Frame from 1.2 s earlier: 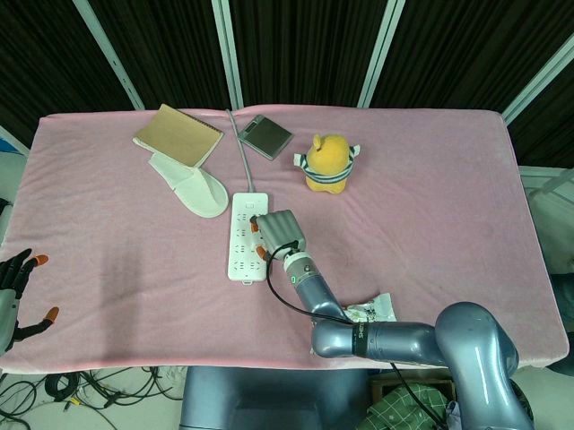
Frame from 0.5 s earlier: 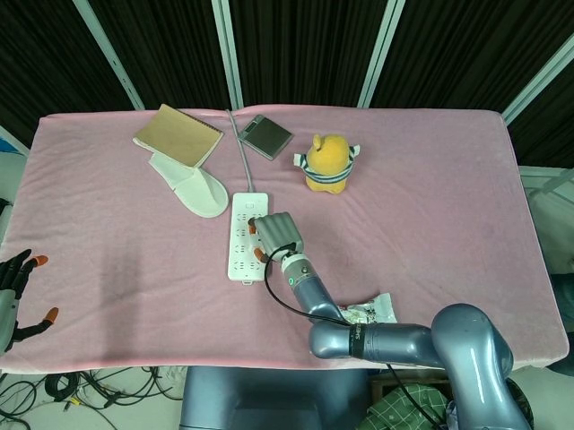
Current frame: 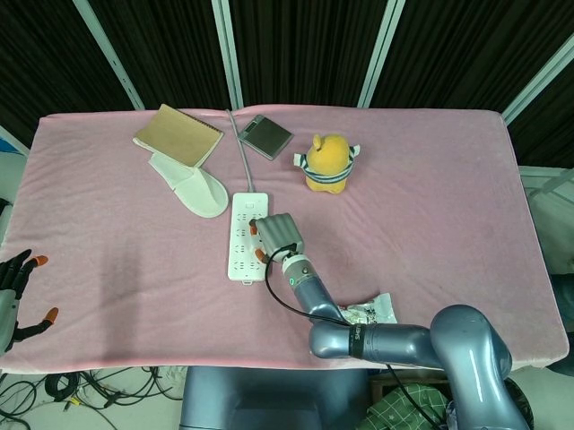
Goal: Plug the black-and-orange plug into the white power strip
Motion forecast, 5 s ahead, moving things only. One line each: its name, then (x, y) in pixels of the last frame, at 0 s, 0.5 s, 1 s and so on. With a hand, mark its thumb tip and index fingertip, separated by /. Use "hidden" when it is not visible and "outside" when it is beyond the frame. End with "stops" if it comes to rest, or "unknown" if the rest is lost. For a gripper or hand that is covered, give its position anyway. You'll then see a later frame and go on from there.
right robot hand: (257, 250)/(254, 234) (256, 251)/(252, 235) (253, 251)/(248, 236) (250, 251)/(245, 236) (250, 252)/(244, 236) (250, 253)/(244, 236) (251, 254)/(244, 237) (254, 256)/(248, 240) (260, 261)/(250, 235) (276, 255)/(264, 212) (299, 239)/(291, 193)

